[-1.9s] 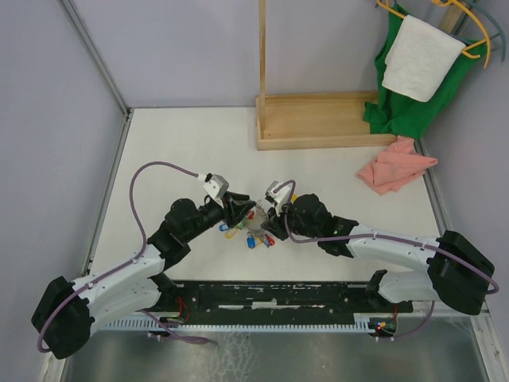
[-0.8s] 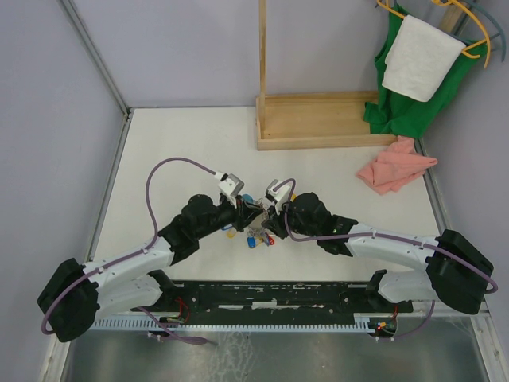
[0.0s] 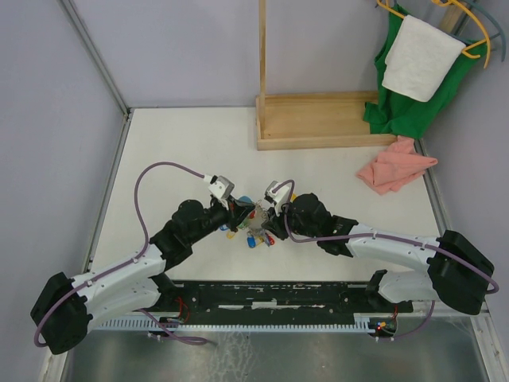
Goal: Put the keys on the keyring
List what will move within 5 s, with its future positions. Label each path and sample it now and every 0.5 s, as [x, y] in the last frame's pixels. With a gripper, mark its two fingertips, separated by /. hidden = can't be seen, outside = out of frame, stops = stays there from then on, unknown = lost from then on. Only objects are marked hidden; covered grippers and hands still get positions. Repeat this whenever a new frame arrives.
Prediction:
keyring with colourful tagged keys: [251, 225] [251, 225] [252, 225] [253, 224] [256, 225] [257, 228] [258, 230] [260, 231] stops
robot's left gripper: [254, 205]/[254, 205] [253, 207]/[255, 209] [256, 206]/[256, 206] [256, 206]/[256, 206] [254, 207]/[254, 207] [258, 212]/[258, 212] [259, 214]/[259, 214] [259, 213]/[260, 217] [259, 215]/[261, 220] [263, 217]/[264, 221] [264, 217]/[264, 217]
robot's right gripper: [263, 223]/[264, 222] [263, 223]/[264, 222] [263, 223]/[264, 222] [269, 233]/[275, 221] [277, 210]/[281, 198] [264, 211]/[264, 203] [262, 215]/[261, 210] [264, 212]/[264, 212] [268, 214]/[268, 214] stops

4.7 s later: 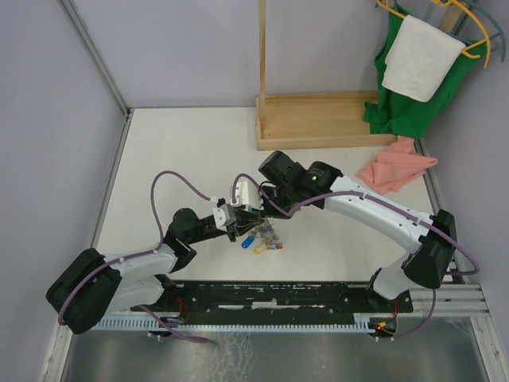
robot's left gripper: [264, 217]/[264, 219] [262, 216]/[262, 216] [261, 216]/[261, 216] [261, 216]/[261, 216] [262, 217]/[262, 217] [263, 215]/[264, 219] [265, 216]/[266, 219] [266, 217]/[266, 217] [261, 218]/[261, 218] [262, 219]/[262, 219] [257, 212]/[257, 212]
robot's right gripper: [267, 215]/[267, 215] [271, 216]/[271, 211] [272, 215]/[271, 209] [265, 216]/[264, 211] [265, 215]/[265, 215] [269, 214]/[269, 214] [271, 216]/[271, 216] [270, 216]/[270, 216] [277, 213]/[278, 208] [262, 211]/[263, 203] [264, 197]/[272, 183]

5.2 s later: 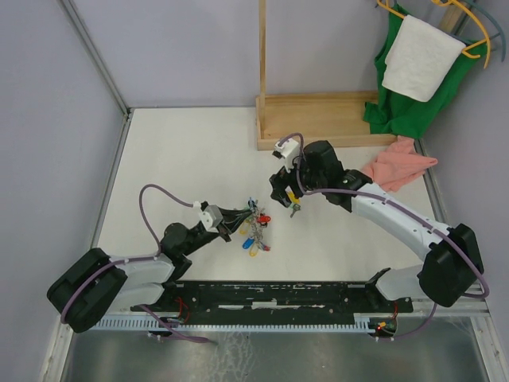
keyring with colourful tagged keys: [255, 227] [251, 224] [247, 220] [247, 220] [247, 220] [247, 220] [247, 220] [247, 220] [248, 220] [250, 225] [252, 229]
green-tagged key: [293, 208] [293, 208] [293, 208] [293, 208] [293, 208] [293, 208] [293, 208] [294, 204] [293, 202] [280, 214] [268, 224]
robot's left gripper: [251, 210]/[251, 210] [242, 205]/[242, 205] [238, 202]/[238, 202] [238, 202]/[238, 202] [239, 204]/[239, 204] [239, 204]/[239, 204] [239, 204]/[239, 204] [240, 204]/[240, 204] [243, 202]/[243, 202] [253, 215]/[253, 215] [254, 220]/[254, 220]
robot's right gripper: [272, 195]/[287, 176] [284, 200]/[305, 189] [296, 208]/[308, 204] [299, 208]/[303, 206] [298, 208]/[301, 207] [299, 209]/[301, 208] [300, 210]/[301, 209] [304, 206]/[304, 206] [294, 199]/[294, 199] [279, 208]/[279, 208] [269, 220]/[269, 220]

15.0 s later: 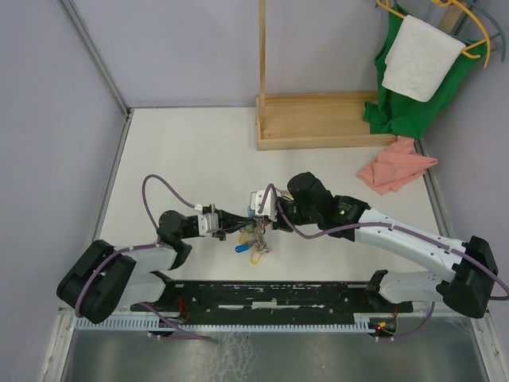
green-tagged key: [259, 224] [254, 225] [249, 226] [246, 228] hidden hidden hidden hidden hidden hidden hidden
robot's left gripper: [256, 220]/[256, 220] [255, 217]/[255, 217] [256, 216]/[256, 216] [252, 213]/[252, 213] [250, 212]/[250, 212] [248, 209]/[250, 211] [249, 208]/[253, 214] [253, 206]/[257, 213] [258, 213]/[260, 222] [260, 213]/[262, 219] [262, 215]/[262, 215]
robot's right gripper: [262, 221]/[262, 221] [263, 220]/[263, 220] [261, 220]/[261, 220] [258, 218]/[258, 218] [258, 216]/[258, 216] [262, 212]/[262, 212] [269, 211]/[269, 211] [267, 210]/[267, 210] [266, 210]/[266, 210] [265, 212]/[265, 212] [269, 212]/[269, 212]

